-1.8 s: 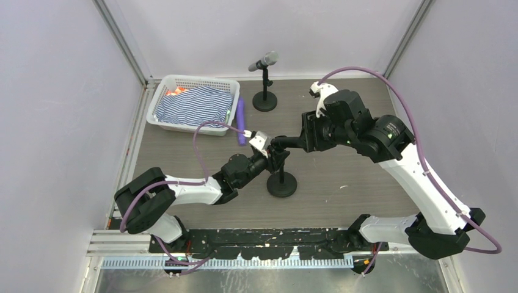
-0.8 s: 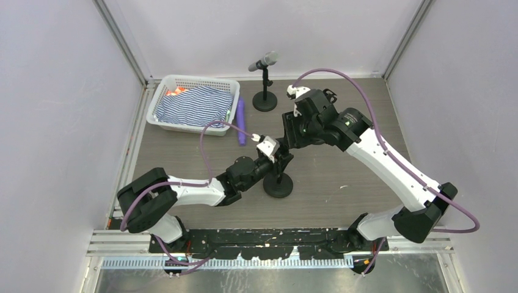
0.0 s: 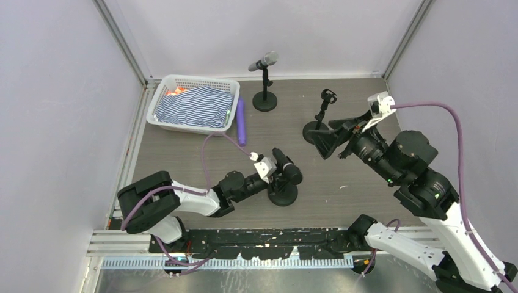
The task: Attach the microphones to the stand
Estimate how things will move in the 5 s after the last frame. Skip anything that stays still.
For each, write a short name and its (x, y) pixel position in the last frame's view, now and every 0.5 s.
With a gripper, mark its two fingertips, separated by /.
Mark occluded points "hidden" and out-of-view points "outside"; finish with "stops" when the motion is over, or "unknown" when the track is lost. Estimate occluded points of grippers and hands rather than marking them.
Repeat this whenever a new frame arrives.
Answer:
black microphone: (287, 166) (287, 166) (288, 166) (288, 166) (287, 156) (284, 123) (288, 91) stops
black microphone stand: (283, 187) (283, 187) (283, 187) (283, 187) (283, 178) (282, 147) (285, 118) (286, 113) stops
robot's left gripper: (290, 168)/(295, 175) (287, 169)/(298, 185) (280, 172)/(292, 183) (279, 176)/(290, 187) (289, 176)/(291, 178) (285, 141)/(287, 143) (288, 108)/(290, 109) (282, 115)/(294, 124) (264, 123)/(281, 129) (236, 131)/(254, 133) (235, 135)/(250, 136)
robot's right gripper: (307, 131)/(327, 121) (298, 132)/(318, 122) (298, 133)/(317, 123) (295, 135)/(314, 124) (295, 136)/(313, 125) (295, 137)/(313, 126) (300, 136)/(319, 126) (305, 135)/(325, 125) stops

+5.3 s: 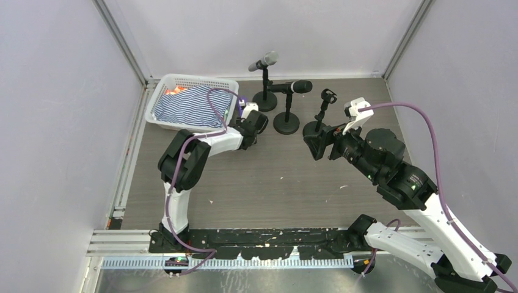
purple microphone: (242, 121) (244, 133) (255, 158) (257, 161) (259, 160) (253, 152) (261, 139) (270, 135) (278, 133) (299, 128) (355, 126)
robot's left gripper: (240, 137)/(247, 137) (239, 152)/(247, 152) (244, 176)/(251, 178) (247, 177)/(258, 180) (250, 173)/(257, 175) (243, 166)/(250, 169) (249, 158)/(255, 162) (263, 152)/(270, 155) (270, 151)/(277, 154) (270, 146)/(285, 153) (287, 129)/(306, 141)
robot's right gripper: (306, 137)/(327, 128) (307, 136)/(328, 128) (308, 134)/(329, 128) (306, 135)/(327, 129) (306, 136)/(327, 130) (308, 135)/(330, 132) (287, 133)/(305, 134) (275, 128)/(288, 131) (273, 123)/(282, 126) (290, 120)/(297, 122) (355, 118)/(365, 122)

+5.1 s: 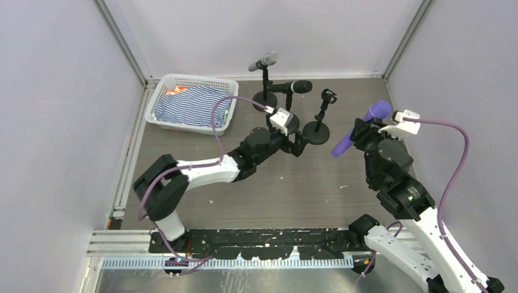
purple microphone: (363, 126) (392, 131) (392, 134) (390, 136) (391, 137) (391, 138) (390, 137) (384, 136) (381, 136) (373, 135) (368, 135)
black microphone stand: (319, 121) (319, 121) (319, 121) (319, 121) (319, 121) (316, 129) (300, 145) (268, 145) (257, 144) stops
robot's left gripper: (290, 125)/(309, 137) (311, 105)/(327, 116) (310, 100)/(324, 111) (320, 99)/(332, 110) (328, 100)/(332, 103) (324, 109)/(328, 112) (304, 126)/(309, 129) (265, 129)/(270, 130) (241, 128)/(264, 130) (239, 143)/(261, 153) (235, 133)/(253, 144)
robot's right gripper: (358, 119)/(369, 123) (386, 122)/(398, 127) (386, 126)/(398, 131) (385, 127)/(397, 132) (385, 129)/(397, 133) (386, 129)/(398, 133) (385, 129)/(397, 133) (376, 128)/(388, 132) (375, 128)/(387, 132) (367, 127)/(379, 130) (362, 127)/(374, 130)

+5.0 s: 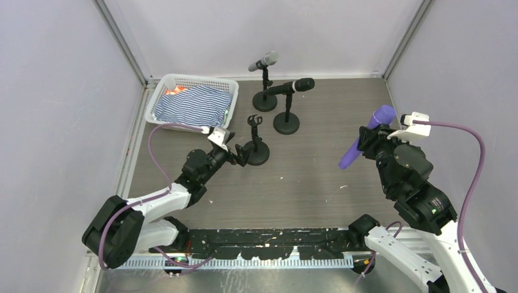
robot's left gripper: (235, 133)/(253, 144) (225, 117)/(244, 126) (230, 112)/(248, 122) (235, 113)/(252, 123) (239, 114)/(255, 125) (245, 116)/(261, 127) (250, 118)/(266, 131) (250, 119)/(267, 132) (230, 104)/(249, 118) (247, 100)/(254, 114) (257, 110)/(261, 123)

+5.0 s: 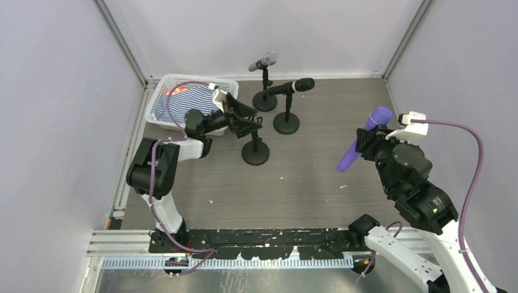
purple microphone: (366, 137) (367, 137) (367, 137) (367, 137) (366, 137) (364, 136) (361, 137) (358, 136) (354, 135) (345, 130) (325, 116)
robot's left gripper: (258, 111)/(261, 124) (261, 118)/(263, 125) (260, 118)/(263, 125) (261, 119)/(272, 125) (245, 118)/(260, 118) (244, 130)/(266, 136) (243, 127)/(262, 136) (245, 124)/(260, 132) (248, 120)/(258, 126) (251, 121)/(255, 124) (257, 126)/(261, 129)
robot's right gripper: (359, 129)/(371, 132) (360, 129)/(372, 131) (360, 129)/(372, 131) (360, 129)/(372, 131) (360, 129)/(372, 131) (357, 129)/(369, 131) (355, 129)/(366, 131) (353, 129)/(365, 131) (349, 129)/(360, 131) (340, 125)/(350, 126) (319, 111)/(328, 109)

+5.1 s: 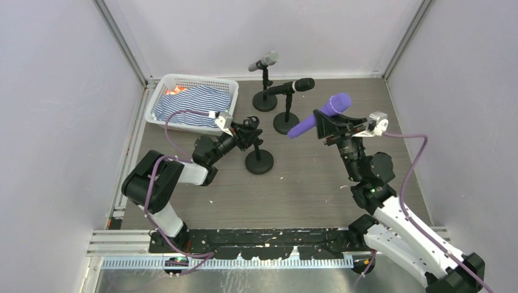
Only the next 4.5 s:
purple microphone: (322, 114) (288, 107) (282, 106) (279, 105) (278, 108) (277, 112) (276, 116) (274, 116) (271, 112) (274, 115)
robot's right gripper: (316, 110)/(324, 107) (284, 103)/(291, 98) (277, 103)/(284, 97) (274, 102)/(282, 97) (269, 106)/(277, 99) (272, 113)/(281, 108) (271, 116)/(280, 111) (268, 116)/(277, 112) (264, 112)/(272, 108) (265, 113)/(273, 109)

